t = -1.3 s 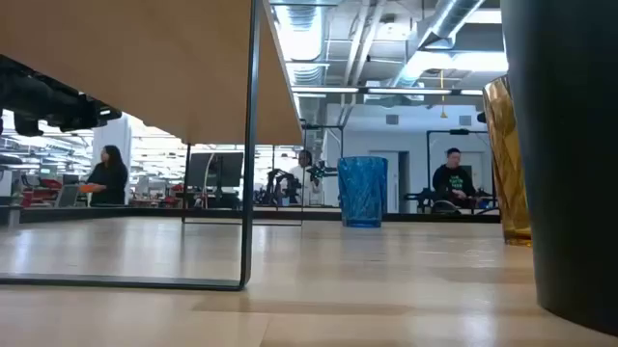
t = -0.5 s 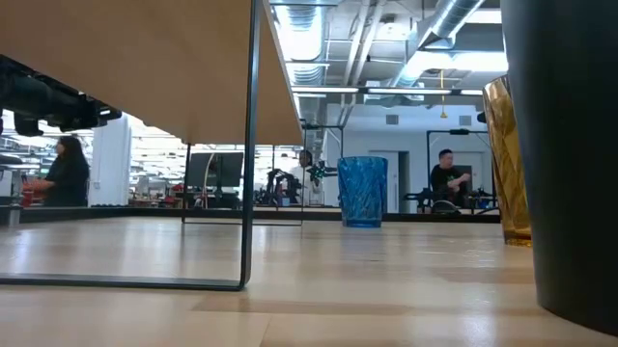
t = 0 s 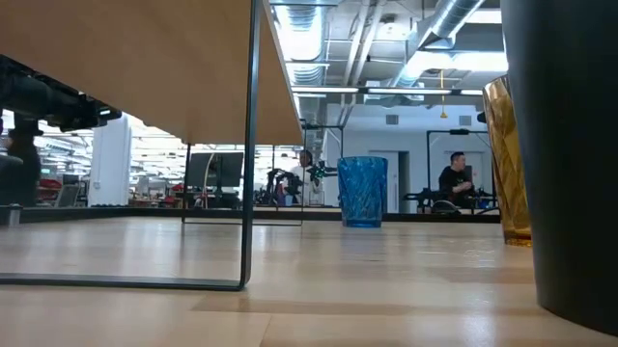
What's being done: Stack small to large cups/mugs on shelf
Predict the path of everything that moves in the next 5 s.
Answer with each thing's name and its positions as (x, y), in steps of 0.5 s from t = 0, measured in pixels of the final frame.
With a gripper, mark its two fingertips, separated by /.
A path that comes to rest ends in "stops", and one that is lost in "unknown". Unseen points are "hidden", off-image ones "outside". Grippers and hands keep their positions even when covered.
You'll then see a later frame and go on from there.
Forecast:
robot's right gripper: (477, 121)/(478, 122) (477, 121)/(478, 122) (477, 121)/(478, 122) (477, 121)/(478, 122) (477, 121)/(478, 122) (477, 121)/(478, 122) (477, 121)/(478, 122) (477, 121)/(478, 122) (478, 121)/(480, 122) (479, 120)/(480, 121) (478, 55)/(479, 56)

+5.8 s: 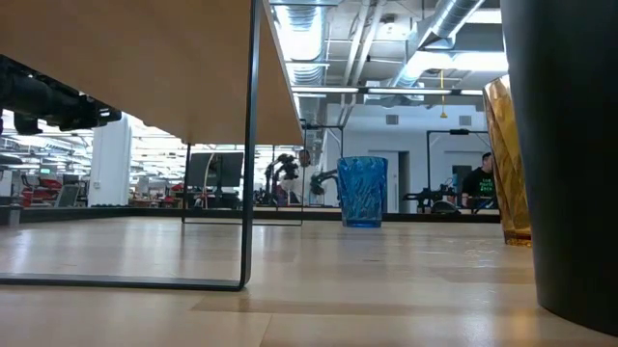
amber textured glass: (524, 161) (524, 161) (524, 161) (524, 161) (524, 161) (524, 161) (524, 161) (516, 161) (472, 143) (388, 70) (339, 49)
robot's right gripper: outside outside/(466, 16) outside/(463, 28) (484, 23)/(494, 56) (507, 75)/(519, 89) (512, 95)/(522, 106) (517, 111)/(525, 123) (513, 120)/(513, 120) (470, 113)/(470, 113) (407, 46)/(408, 46) (353, 32)/(353, 32)

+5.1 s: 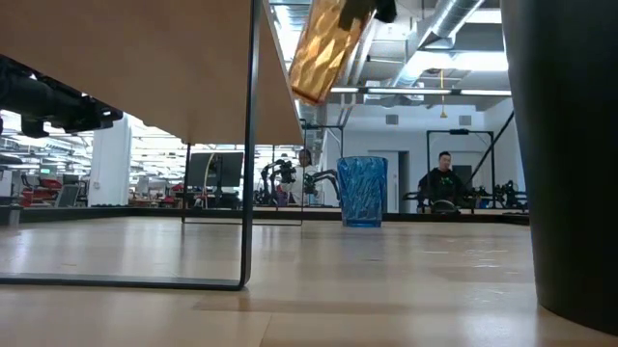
amber textured glass: (329, 44) (305, 47) (303, 47) (300, 44) (300, 44) (300, 44) (294, 39) (293, 39) (291, 42) (289, 44) (288, 46)
robot's left gripper: (111, 126)/(111, 126) (113, 136)/(113, 136) (113, 138)/(113, 138) (113, 138)/(113, 138) (113, 138)/(113, 138) (113, 138)/(113, 138) (148, 85)/(148, 85) (160, 38)/(160, 38) (205, 33)/(205, 33) (242, 41)/(242, 41) (246, 37)/(246, 37)
robot's right gripper: (346, 27)/(346, 28) (320, 27)/(320, 27) (322, 42)/(322, 42) (320, 41)/(320, 43) (318, 38)/(319, 43) (313, 36)/(314, 40) (305, 28)/(306, 33) (304, 26)/(305, 31) (298, 24)/(299, 29) (297, 24)/(298, 29) (293, 22)/(294, 27)

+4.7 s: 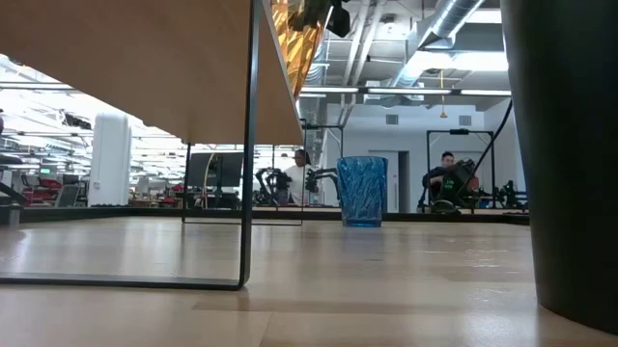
amber textured glass: (289, 44) (287, 47) (285, 50) (284, 52) (284, 52) (284, 51) (277, 48) (260, 44) (246, 43) stops
robot's left gripper: (246, 40)/(246, 40) (246, 38)/(246, 38) (245, 40)/(245, 40) (244, 43)/(244, 43) (245, 43)/(245, 43) (242, 47)/(242, 47) (239, 53)/(239, 53) (225, 51)/(225, 51) (204, 44)/(204, 44) (200, 51)/(200, 51) (200, 66)/(200, 66)
robot's right gripper: (297, 24)/(298, 29) (290, 23)/(292, 28) (286, 18)/(288, 25) (280, 17)/(283, 24) (342, 54)/(345, 59) (336, 33)/(338, 41) (316, 12)/(318, 23) (299, 14)/(301, 25) (281, 14)/(283, 26) (286, 21)/(288, 33) (340, 72)/(341, 79)

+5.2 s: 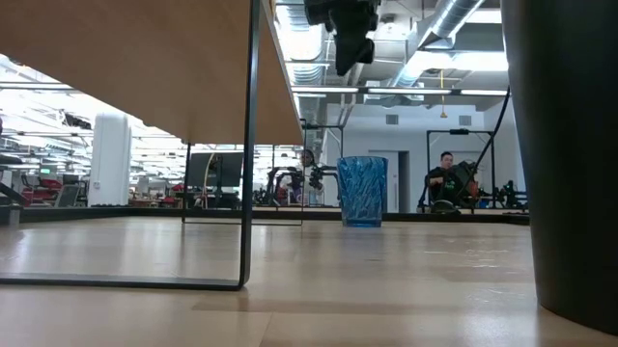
robot's left gripper: (197, 58)/(197, 58) (173, 41)/(173, 41) (170, 33)/(170, 33) (169, 32)/(169, 32) (168, 29)/(168, 29) (168, 31)/(168, 31) (163, 41)/(163, 41) (161, 44)/(161, 44) (158, 48)/(158, 48) stops
robot's right gripper: (340, 67)/(341, 73) (342, 29)/(344, 40) outside outside outside outside outside outside outside outside outside

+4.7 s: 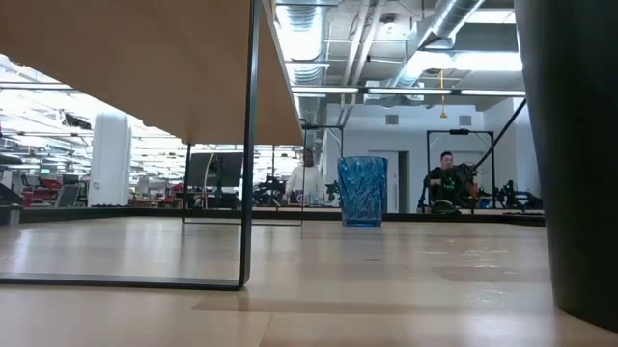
large black cup: (582, 159) (572, 161) (554, 153) (471, 97) (388, 42) (327, 15) (282, 9) (264, 6) stops
robot's left gripper: (159, 48)/(159, 48) (157, 51)/(157, 51) (157, 51)/(157, 51) (157, 51)/(157, 51) (156, 51)/(156, 51) (157, 51)/(157, 51) (159, 40)/(159, 40) stops
robot's right gripper: outside outside (595, 15)/(596, 16) outside outside outside outside outside outside (295, 10)/(296, 11) (292, 13)/(296, 17)

